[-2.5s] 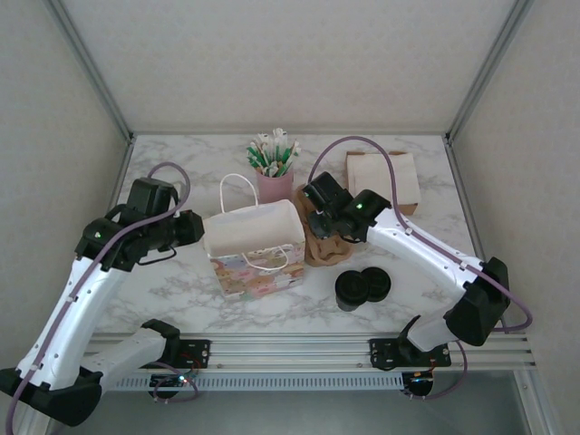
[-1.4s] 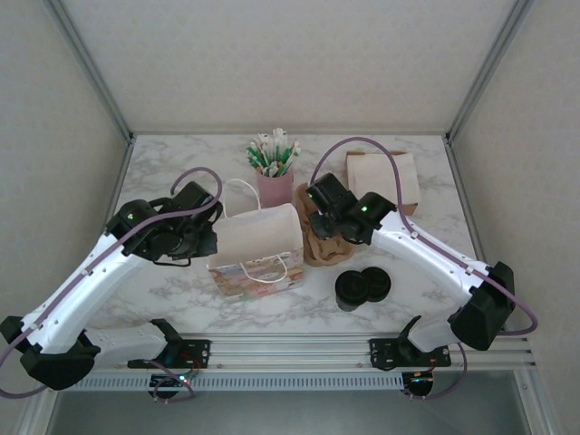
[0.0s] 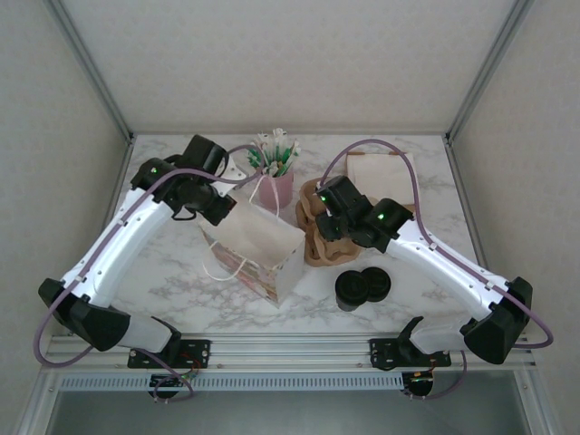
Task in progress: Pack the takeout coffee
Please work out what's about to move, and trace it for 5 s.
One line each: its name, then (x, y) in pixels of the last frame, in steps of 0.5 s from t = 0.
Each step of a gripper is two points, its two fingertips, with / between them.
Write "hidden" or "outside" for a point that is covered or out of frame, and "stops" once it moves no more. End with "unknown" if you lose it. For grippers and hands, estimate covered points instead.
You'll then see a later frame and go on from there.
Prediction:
brown pulp cup carrier: (326, 221) (307, 208) (287, 196) (268, 191) (254, 215) (254, 223) (248, 217) (252, 221) (256, 226) (259, 229) (260, 231)
robot's left gripper: (226, 207)/(226, 208) (184, 180)/(212, 193) (169, 196)/(203, 197) (164, 200)/(194, 196) (144, 205)/(174, 199) (151, 207)/(181, 202) (152, 208)/(181, 203) (151, 208)/(182, 202) (157, 208)/(188, 203) (164, 209)/(195, 205) (173, 209)/(203, 206)
robot's right gripper: (324, 222)/(335, 218) (329, 218)/(339, 213) (323, 187)/(334, 181) (258, 200)/(267, 189) (250, 219)/(258, 209) (249, 227)/(256, 218) (242, 219)/(250, 210) (244, 225)/(251, 216) (250, 231)/(258, 223) (253, 233)/(261, 225) (255, 238)/(263, 230)

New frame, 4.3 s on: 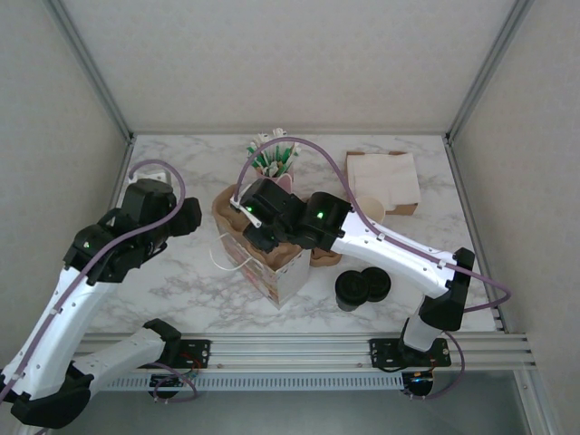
brown pulp cup carrier: (258, 228) (259, 230) (261, 233) (262, 235) (262, 238) (260, 242) (259, 245) (256, 248) (255, 251) hidden hidden
robot's left gripper: (161, 209)/(191, 204) (168, 209)/(198, 206) (186, 211)/(212, 209) (193, 211)/(216, 210) (195, 211)/(217, 209) (191, 212)/(215, 208) (171, 210)/(196, 203) (155, 212)/(181, 203) stops
robot's right gripper: (252, 232)/(260, 224) (254, 237)/(262, 229) (255, 238)/(263, 231) (256, 237)/(264, 230) (260, 242)/(268, 234) (255, 243)/(262, 236) (255, 249)/(262, 242) (253, 254)/(261, 248) (253, 257)/(261, 251) (256, 263)/(264, 257) (256, 263)/(264, 257)

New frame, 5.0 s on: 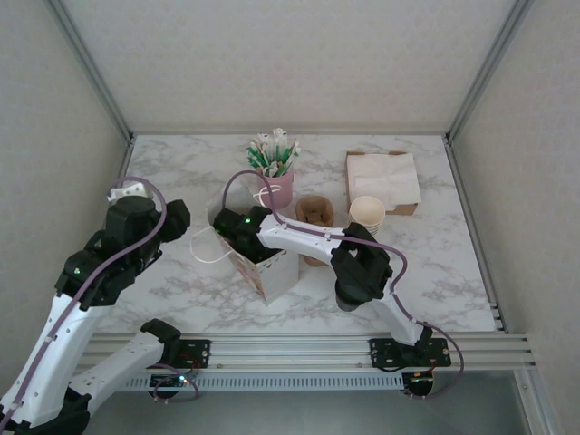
robot's left gripper: (152, 214)/(178, 205) (155, 219)/(181, 210) (158, 221)/(184, 211) (160, 220)/(186, 210) (165, 215)/(190, 206) stops
robot's right gripper: (256, 263)/(264, 257) (243, 257)/(263, 244) (233, 237)/(258, 223) (239, 200)/(265, 185) (295, 186)/(327, 172) (347, 250)/(382, 243) (353, 287)/(391, 283) (340, 291)/(374, 287) (339, 289)/(370, 286) stops

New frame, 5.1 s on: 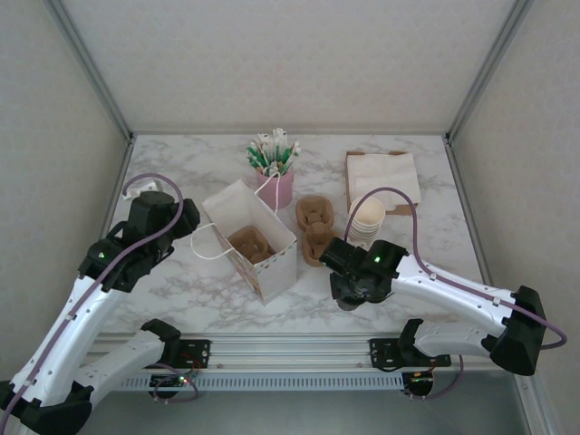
black lidded coffee cup: (351, 290) (351, 290) (352, 285) (347, 259) (338, 228) (317, 203) (275, 208) (256, 213) (251, 219) (245, 229) (243, 233)
robot's left gripper: (161, 216)/(187, 206) (160, 217)/(186, 207) (159, 217)/(185, 206) (160, 206)/(186, 195) (184, 191)/(209, 182) (202, 192)/(222, 184) (189, 188)/(208, 180) (195, 195)/(209, 186) (203, 207)/(215, 197) (201, 211)/(214, 200) (169, 206)/(183, 194)
robot's right gripper: (341, 288)/(366, 286) (342, 288)/(366, 285) (344, 283)/(369, 279) (346, 263)/(370, 257) (337, 233)/(363, 224) (319, 209)/(345, 198) (277, 218)/(301, 201) (247, 221)/(271, 203) (246, 225)/(267, 208) (243, 231)/(262, 213) (240, 236)/(259, 218)

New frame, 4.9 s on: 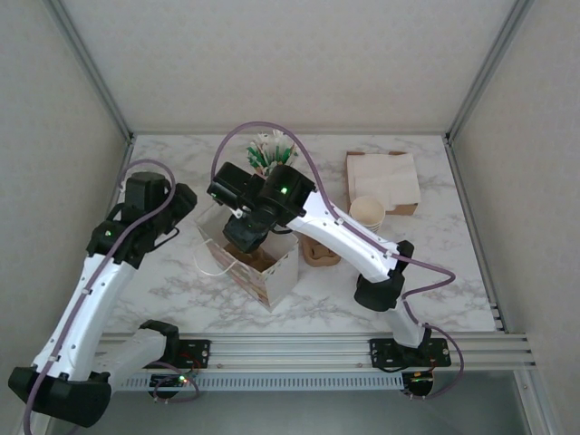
black lidded coffee cup: (243, 233) (242, 236) (242, 242) (243, 247) (240, 246) (240, 247) (240, 247) (238, 244) stops
robot's left gripper: (173, 207)/(188, 194) (175, 226)/(186, 215) (189, 233)/(199, 222) (188, 240)/(197, 229) (183, 240)/(193, 229) stops
robot's right gripper: (240, 235)/(259, 217) (239, 239)/(257, 221) (236, 245)/(253, 228) (242, 255)/(258, 238) (236, 251)/(253, 234) (236, 253)/(252, 237) (236, 251)/(252, 235) (232, 247)/(248, 231) (230, 239)/(247, 223) (230, 245)/(247, 229) (229, 245)/(246, 230)

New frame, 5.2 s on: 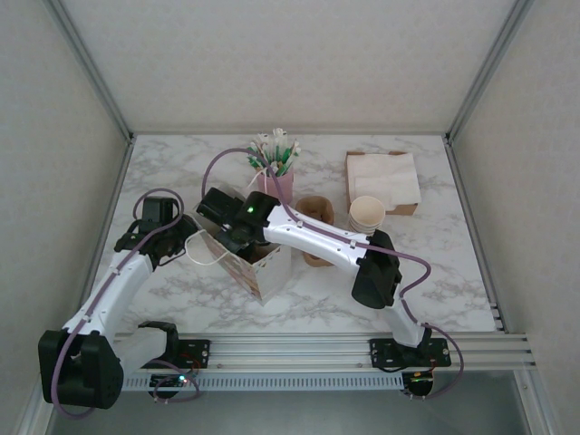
patterned paper bag: (244, 246) (244, 246) (244, 246) (244, 246) (244, 246) (246, 243) (248, 241) (248, 240) (251, 239) stops
robot's right gripper: (229, 245)/(247, 230) (228, 243)/(245, 228) (229, 247)/(246, 232) (229, 246)/(245, 231) (229, 246)/(246, 231) (236, 239)/(252, 224) (235, 239)/(251, 224) (236, 236)/(254, 222) (231, 232)/(248, 218) (234, 237)/(252, 224) (234, 236)/(252, 223)

